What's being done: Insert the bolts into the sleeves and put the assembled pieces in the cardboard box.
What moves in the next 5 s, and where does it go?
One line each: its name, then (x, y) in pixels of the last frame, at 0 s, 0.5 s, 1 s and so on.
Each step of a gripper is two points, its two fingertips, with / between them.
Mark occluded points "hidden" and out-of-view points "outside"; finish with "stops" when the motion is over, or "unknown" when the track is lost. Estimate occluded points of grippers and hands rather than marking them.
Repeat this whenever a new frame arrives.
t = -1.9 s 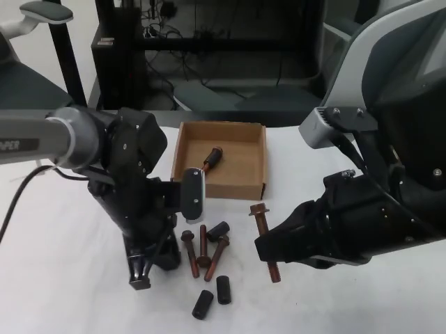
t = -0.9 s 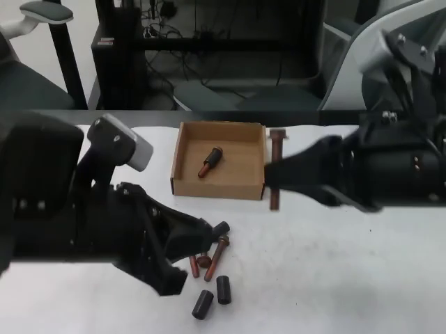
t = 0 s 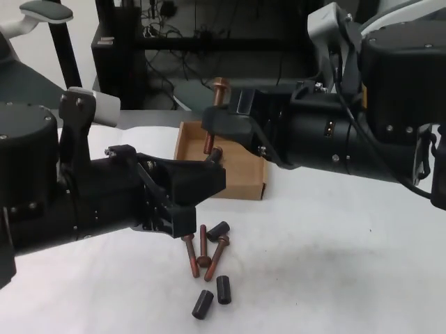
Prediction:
copper bolt: (215, 115) (217, 122) (217, 124) (212, 135) (205, 141) (197, 149) (192, 166) (194, 167) (207, 154) (208, 154) (208, 168)
black sleeve: (213, 176) (209, 173) (209, 173) (207, 173) (206, 174) hidden hidden (196, 160) (213, 145) (214, 147) (214, 161)
robot's left gripper: (208, 174)/(220, 179) (203, 169)/(216, 174) (203, 168)/(216, 173) (201, 162)/(214, 167) (199, 170)/(212, 174) (194, 153)/(207, 157) (192, 149)/(206, 154) (188, 162)/(202, 170) (216, 139)/(228, 145) (213, 143)/(224, 147) (211, 161)/(221, 165)
robot's right gripper: (211, 119)/(218, 122) (214, 123)/(220, 125) (214, 127)/(220, 129) (200, 142)/(208, 144) (196, 156)/(205, 156) (173, 146)/(200, 145) (203, 139)/(228, 139) (287, 178)/(313, 174) (336, 253)/(362, 242) (352, 283)/(377, 270) (347, 278)/(372, 265)

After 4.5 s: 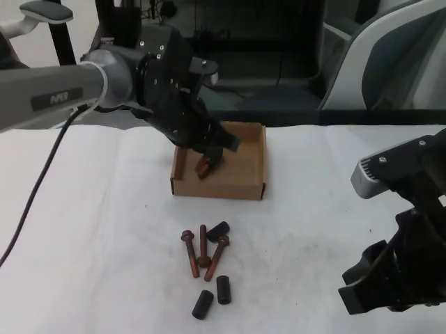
copper bolt: (208, 154) (208, 168) (222, 178) (228, 181) (226, 181) (226, 180) (226, 180) (226, 180) (226, 180) (226, 180) hidden
black sleeve: (214, 147) (214, 161) (226, 175) (233, 181) (230, 179) (229, 179) (229, 179) (229, 179) (229, 179) (229, 179) hidden
robot's left gripper: (213, 143)/(224, 147) (211, 161)/(221, 165) (201, 156)/(233, 166) (186, 126)/(222, 135) (121, 174)/(164, 187) (27, 190)/(81, 212) (21, 199)/(74, 215) stops
robot's right gripper: (352, 283)/(377, 270) (347, 278)/(372, 265) (347, 278)/(372, 265) (363, 260)/(389, 248) (419, 255)/outside (432, 277)/outside (404, 272)/(426, 271) (309, 266)/(335, 267) (237, 272)/(262, 270) (220, 268)/(250, 264) (204, 293)/(234, 286)

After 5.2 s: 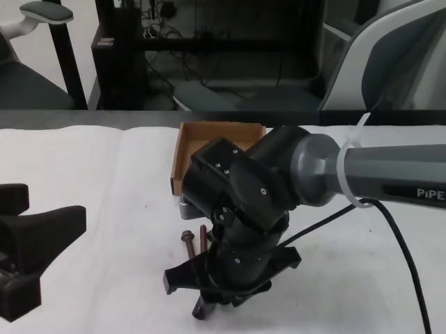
black sleeve: (224, 289) (224, 289) (224, 289) (225, 289) (223, 288) (240, 280) (299, 284) (355, 289) (351, 303) (349, 310) (349, 310)
robot's left gripper: (21, 197)/(74, 219) (21, 197)/(74, 219) (20, 196)/(74, 218) (19, 194)/(74, 221) (19, 194)/(74, 221) (36, 202)/(88, 227) (96, 236)/(141, 232) (170, 237)/(207, 230) (178, 243)/(213, 235) (168, 254)/(202, 246) (161, 248)/(194, 240)
robot's right gripper: (205, 305)/(235, 298) (204, 291)/(233, 284) (213, 282)/(241, 275) (214, 294)/(243, 288) (216, 291)/(231, 287) (225, 284)/(240, 280) (296, 294)/(313, 288) (349, 292)/(366, 286) (344, 304)/(359, 298) (341, 310)/(356, 303) (341, 311)/(355, 304)

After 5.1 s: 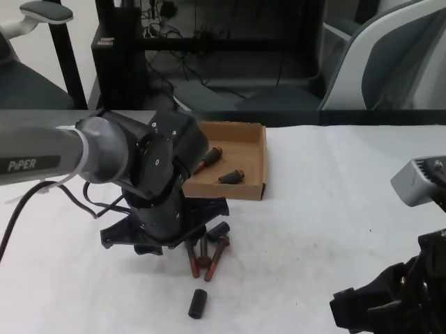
black sleeve: (349, 310) (347, 307) (345, 303) (345, 304) (350, 288) (352, 277) (351, 278) (350, 278) (348, 276) (349, 270) (360, 258)
copper bolt: (191, 253) (191, 253) (191, 253) (191, 253) (191, 253) (192, 254) (194, 254) (193, 254) (182, 256) (178, 251) (170, 224)
copper bolt: (203, 247) (204, 247) (204, 248) (204, 248) (204, 248) (205, 248) (210, 247) (215, 246) stops
copper bolt: (217, 257) (217, 257) (218, 257) (219, 258) (219, 258) (219, 259) (228, 261) (236, 264) stops
robot's left gripper: (161, 248)/(194, 239) (168, 242)/(200, 232) (170, 257)/(202, 250) (169, 252)/(197, 248) (167, 249)/(193, 242) (169, 252)/(194, 243) (188, 259)/(213, 252) (178, 261)/(203, 255) (165, 254)/(189, 247) (176, 254)/(183, 251) (159, 228)/(167, 228)
robot's right gripper: (341, 311)/(355, 304) (339, 309)/(354, 302) (336, 304)/(350, 297) (335, 305)/(349, 298) (344, 286)/(358, 281) (342, 276)/(356, 272) (341, 278)/(354, 274) (341, 279)/(353, 275) (338, 273)/(350, 269) (338, 272)/(350, 268) (347, 258)/(360, 256)

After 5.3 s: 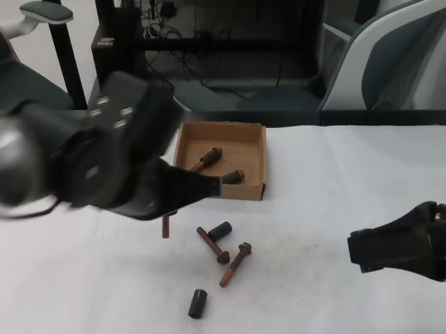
black sleeve: (366, 250) (313, 262) (218, 252) (178, 230) (175, 223) (175, 215) (178, 214) (178, 211) (176, 206) (176, 205) (174, 197)
copper bolt: (166, 208) (153, 185) (137, 159) (141, 158) (152, 148) (159, 143) (159, 143) (163, 138) (168, 132) (165, 141) (166, 141)
robot's left gripper: (163, 198)/(172, 198) (161, 170)/(168, 169) (122, 141)/(126, 139) (132, 136)/(135, 132) (130, 119)/(135, 115) (158, 131)/(163, 128) (157, 131)/(163, 128) (158, 116)/(163, 113) (166, 119)/(172, 117) (165, 128)/(171, 126) (166, 129)/(172, 127)
robot's right gripper: (358, 248)/(370, 247) (317, 257)/(326, 250) (196, 265)/(206, 258) (158, 206)/(169, 201) (162, 218)/(173, 212) (163, 216)/(174, 211) (168, 215)/(180, 210) (168, 213)/(180, 209) (166, 205)/(178, 202) (165, 204)/(178, 201) (164, 195)/(176, 193)

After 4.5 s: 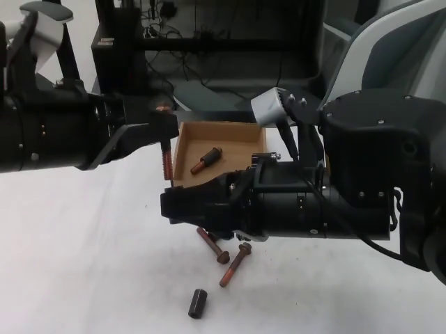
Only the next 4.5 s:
black sleeve: (176, 205) (174, 197) (174, 201) (177, 205) (181, 207) (182, 202) (184, 195) (188, 190) (191, 189) (192, 188)
copper bolt: (165, 141) (166, 141) (179, 144) (177, 148) (175, 150) (176, 151) (180, 158) (185, 168) (189, 173) (193, 189)
robot's left gripper: (165, 128)/(171, 126) (166, 129)/(172, 127) (179, 133)/(185, 130) (175, 137)/(181, 135) (174, 137)/(181, 135) (176, 137)/(182, 135) (177, 147)/(183, 145) (183, 157)/(190, 155) (191, 164)/(198, 163) (187, 156)/(229, 151)
robot's right gripper: (165, 204)/(178, 201) (164, 195)/(176, 193) (165, 197)/(177, 194) (168, 203)/(180, 201) (171, 207)/(184, 205) (171, 200)/(184, 198) (176, 191)/(188, 189) (181, 186)/(193, 184) stops

